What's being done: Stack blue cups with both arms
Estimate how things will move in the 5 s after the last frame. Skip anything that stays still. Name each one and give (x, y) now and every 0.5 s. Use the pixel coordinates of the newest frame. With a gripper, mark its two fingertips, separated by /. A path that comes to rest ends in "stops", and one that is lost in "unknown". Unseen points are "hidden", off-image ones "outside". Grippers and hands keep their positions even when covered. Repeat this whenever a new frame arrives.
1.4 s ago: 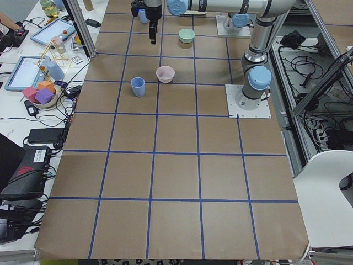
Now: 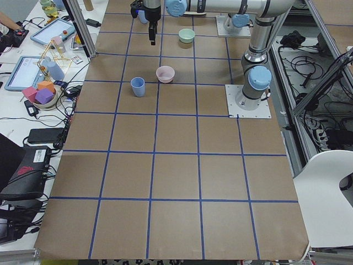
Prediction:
blue cup: (138, 87) (138, 87) (138, 87) (138, 86) (137, 79) (137, 71) (140, 63) (147, 55) (153, 48) stops
right gripper: (153, 45)/(153, 42) (147, 59)/(147, 55) (142, 73)/(142, 69) (137, 84)/(137, 80) (137, 75)/(137, 71) (136, 66)/(136, 63) (140, 58)/(140, 55) (147, 50)/(147, 47) (153, 44)/(153, 41) (154, 44)/(154, 41) (154, 41)/(154, 38)

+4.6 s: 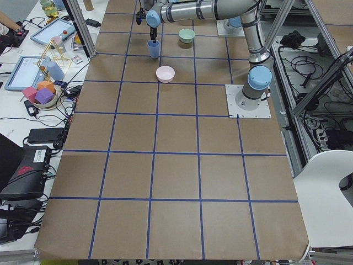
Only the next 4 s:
blue cup: hidden (151, 17) (151, 22) (153, 31) (153, 36) (153, 39) (153, 42) stops
left gripper: outside (151, 13)/(151, 10) (151, 17)/(151, 15) (153, 26)/(153, 24) (154, 30)/(154, 27) (156, 28)/(156, 25) (158, 27)/(158, 23) outside outside

